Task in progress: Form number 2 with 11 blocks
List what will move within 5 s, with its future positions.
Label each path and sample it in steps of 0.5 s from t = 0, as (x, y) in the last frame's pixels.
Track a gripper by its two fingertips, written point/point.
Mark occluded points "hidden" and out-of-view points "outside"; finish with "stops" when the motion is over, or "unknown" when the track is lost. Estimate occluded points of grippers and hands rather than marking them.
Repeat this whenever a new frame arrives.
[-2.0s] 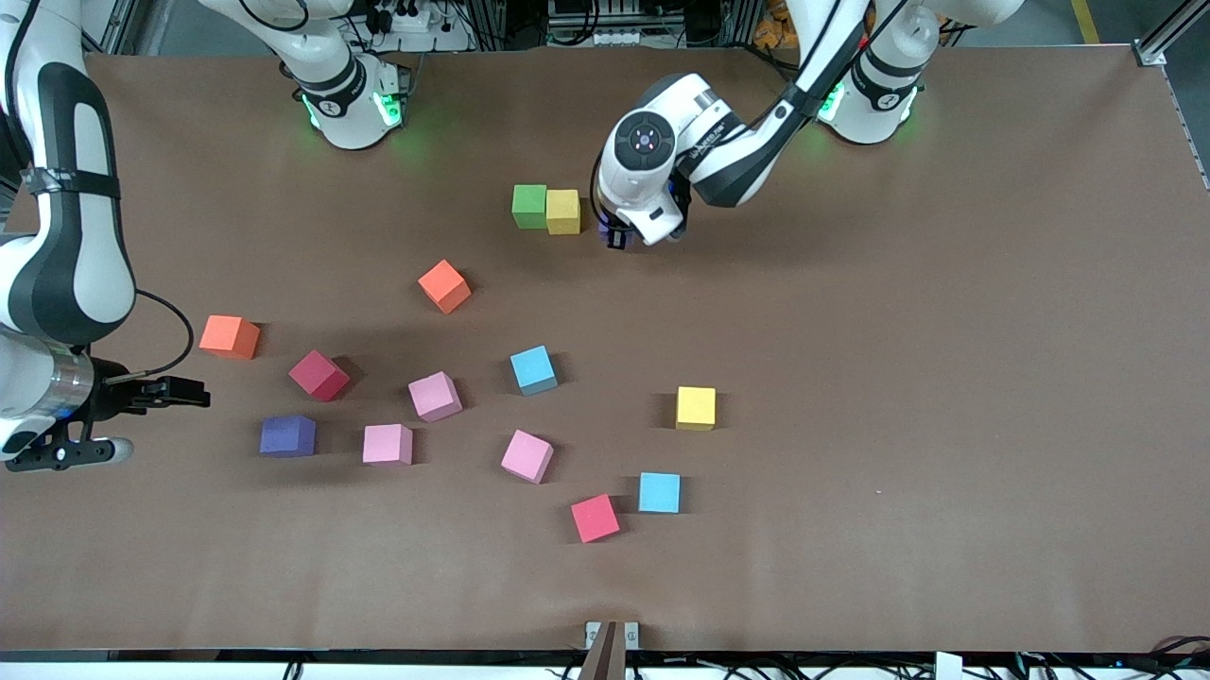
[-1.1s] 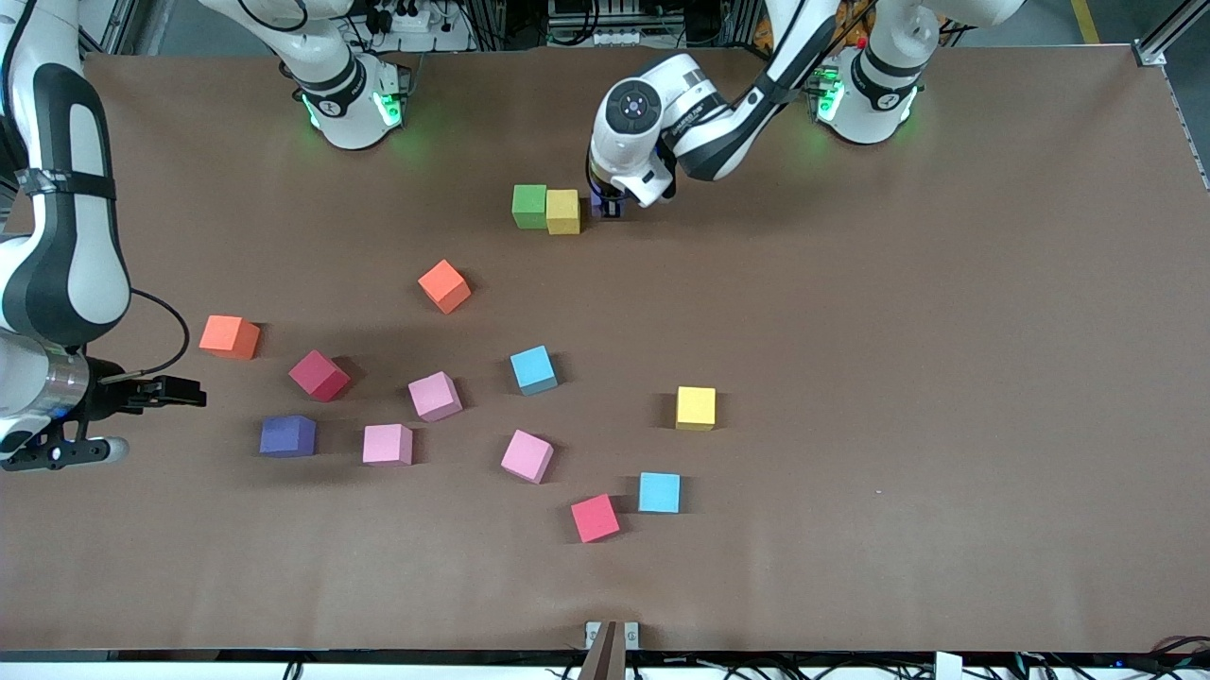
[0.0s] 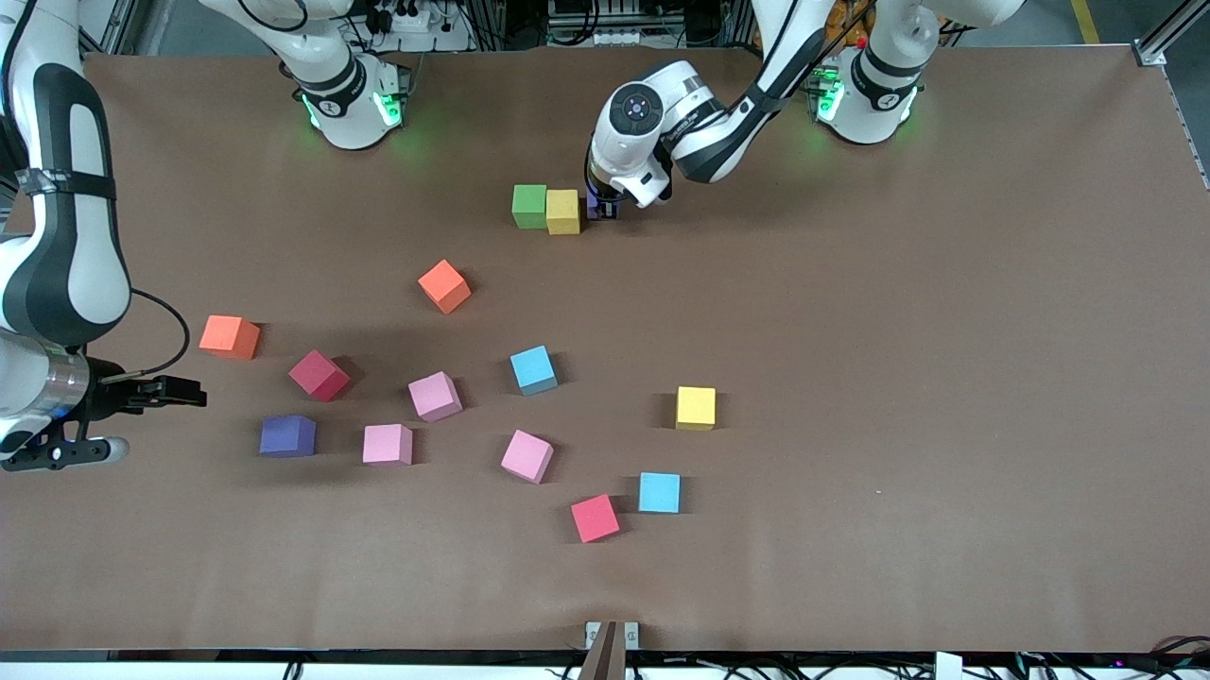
robot's left gripper: (600, 209)/(598, 184) (597, 214)/(596, 189) (596, 218)/(596, 194) (594, 222)/(594, 197) stops

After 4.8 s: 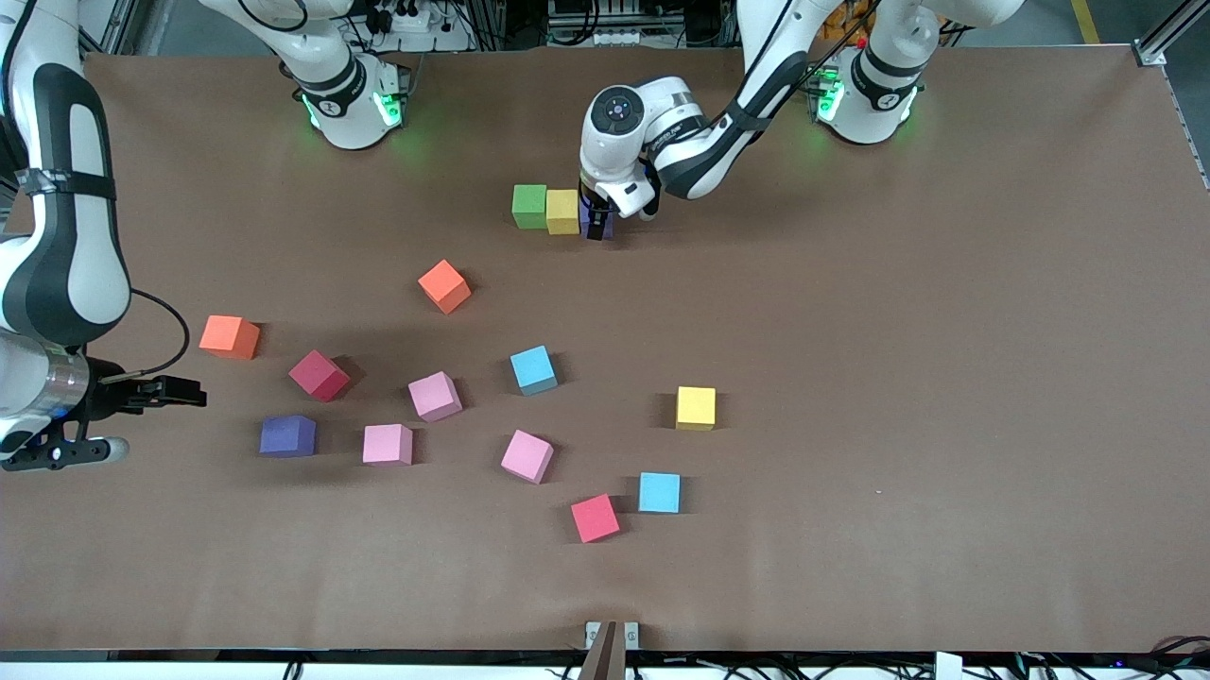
robot's left gripper: (593, 231)/(598, 190) (593, 229)/(599, 187) (610, 230)/(622, 184) (650, 286)/(677, 240) (680, 350)/(724, 320) (686, 382)/(739, 379) (668, 395)/(719, 406) (665, 397)/(715, 410) (679, 410)/(729, 425) (671, 410)/(721, 421) (667, 410)/(716, 414)

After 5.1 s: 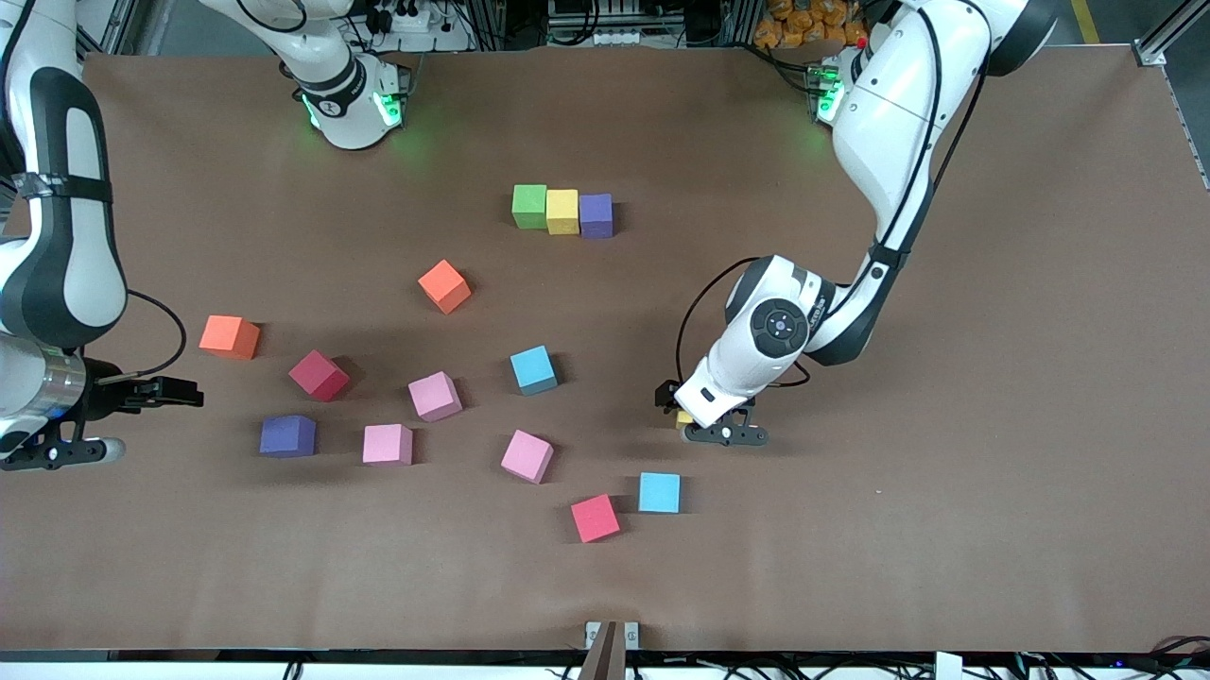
yellow block: (696, 408) (692, 409) (665, 388) hidden hidden hidden hidden (594, 263) stops
robot's left gripper: (666, 409)/(716, 413) (673, 412)/(705, 414) (664, 396)/(693, 397) (573, 311)/(602, 312) (569, 286)/(598, 286) (573, 271)/(601, 268) (580, 266)/(608, 265) (580, 262)/(608, 262) stops

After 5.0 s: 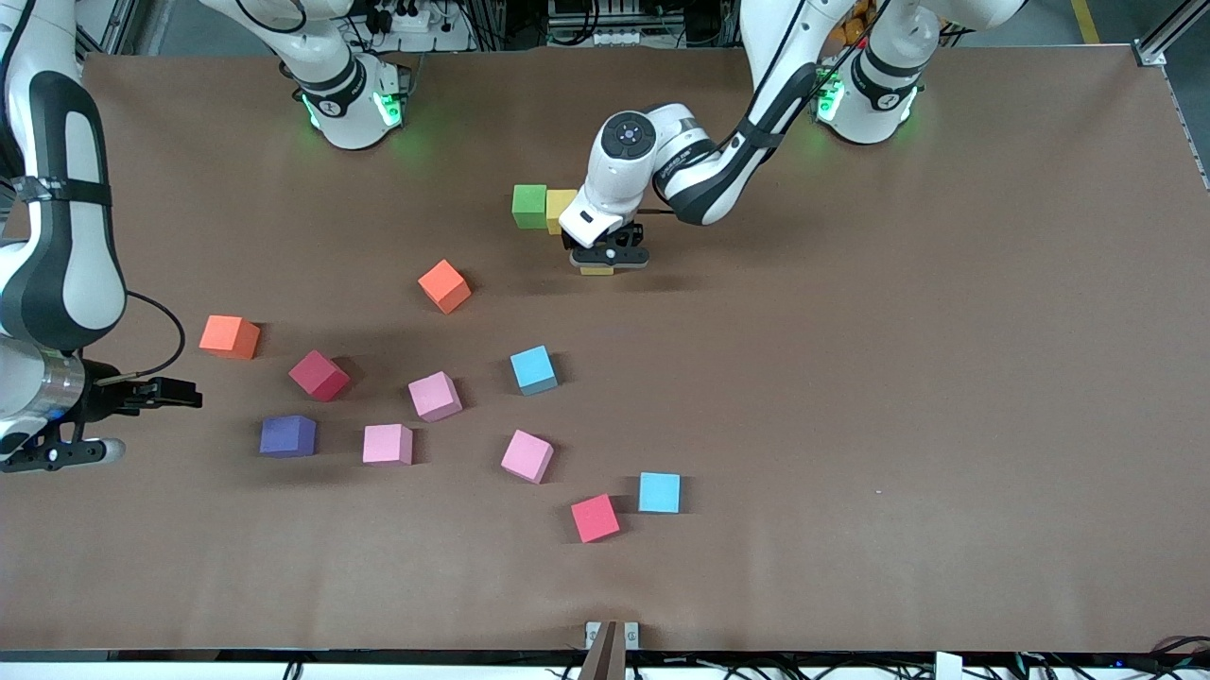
robot's left gripper: (580, 254)/(608, 255) (580, 255)/(607, 255) (579, 255)/(607, 255) (574, 254)/(613, 254) (570, 253)/(616, 252) (570, 255)/(616, 250) (572, 258)/(615, 246) (572, 260)/(614, 245) (566, 273)/(609, 259) (574, 305)/(620, 293) (594, 354)/(646, 352)

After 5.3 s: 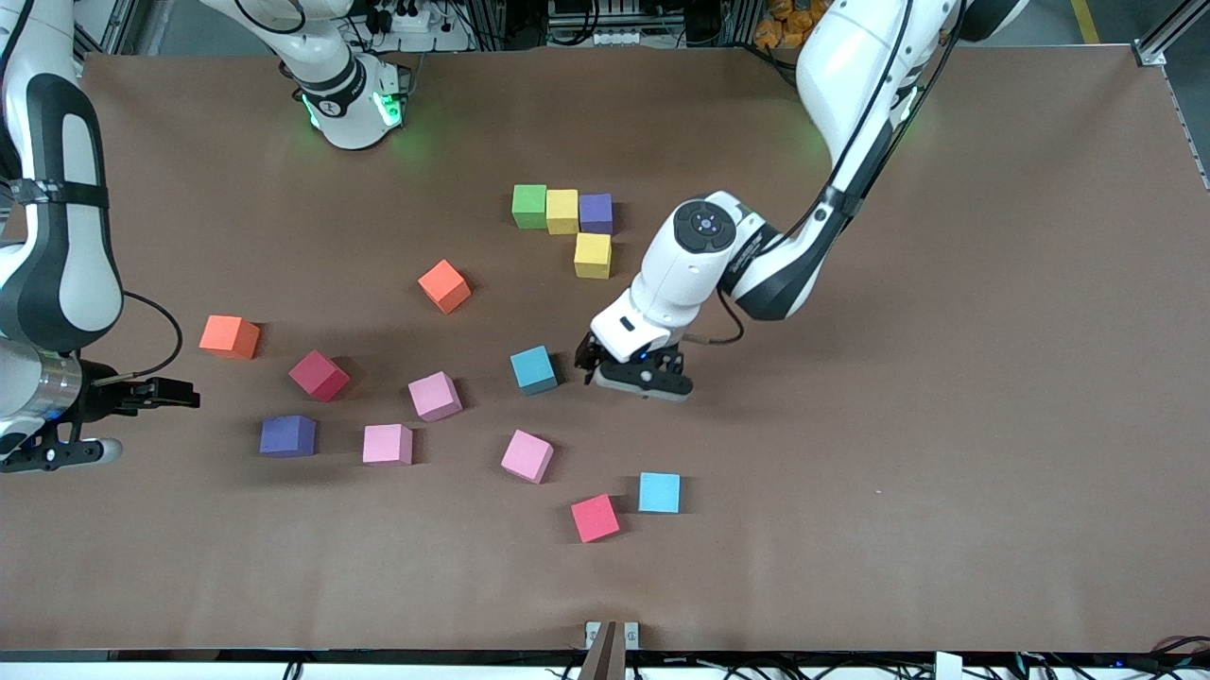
robot's left gripper: (589, 380)/(642, 390) (544, 391)/(596, 409) (511, 360)/(561, 372) (503, 351)/(544, 382) (508, 345)/(539, 384) (510, 340)/(535, 381) (520, 350)/(543, 391) stops

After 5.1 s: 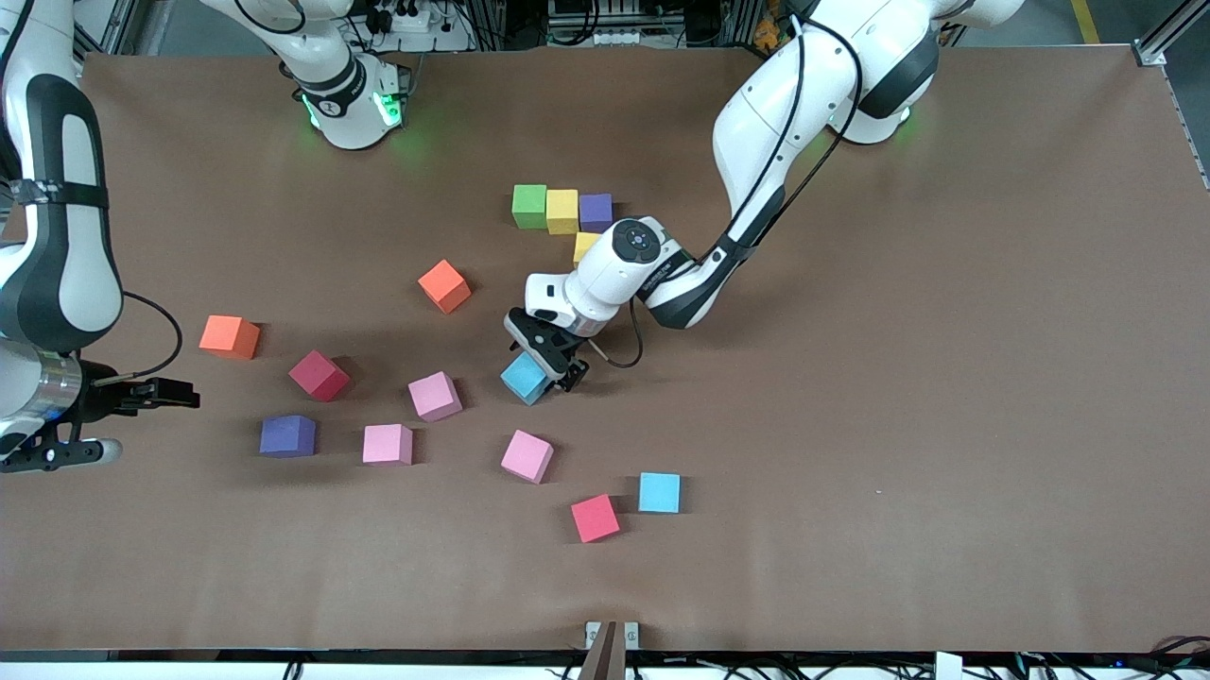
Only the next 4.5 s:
light blue block: (526, 380) (526, 380) (524, 381) (524, 382) (524, 386) (534, 389) (597, 405) (601, 401) (592, 361) (581, 331)
robot's left gripper: (513, 350)/(546, 387) (515, 352)/(545, 386) (518, 360)/(538, 383) (518, 362)/(536, 382) (518, 364)/(537, 384) (523, 371)/(545, 389) (581, 391)/(609, 399) (584, 391)/(612, 389) (575, 352)/(604, 352) (563, 317)/(591, 321)

